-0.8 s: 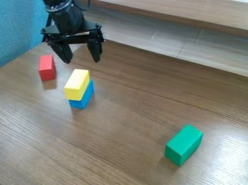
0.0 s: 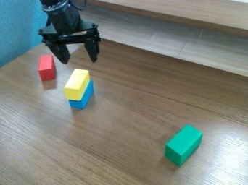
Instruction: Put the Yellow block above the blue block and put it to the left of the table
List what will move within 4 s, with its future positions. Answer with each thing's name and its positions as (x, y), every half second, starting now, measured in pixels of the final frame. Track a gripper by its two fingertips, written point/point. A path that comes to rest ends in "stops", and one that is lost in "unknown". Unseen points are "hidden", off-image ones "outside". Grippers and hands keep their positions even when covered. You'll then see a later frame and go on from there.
yellow block: (77, 85) (77, 85) (77, 85) (77, 85) (74, 84) (60, 82) (40, 88) (23, 104) (24, 108)
black robot gripper: (65, 64)/(94, 62) (64, 73)/(92, 72) (65, 78)/(93, 78) (62, 85)/(91, 86) (62, 90)/(85, 91) (51, 89)/(72, 90) (30, 94)/(52, 95) (11, 109)/(35, 111) (9, 113)/(38, 112)

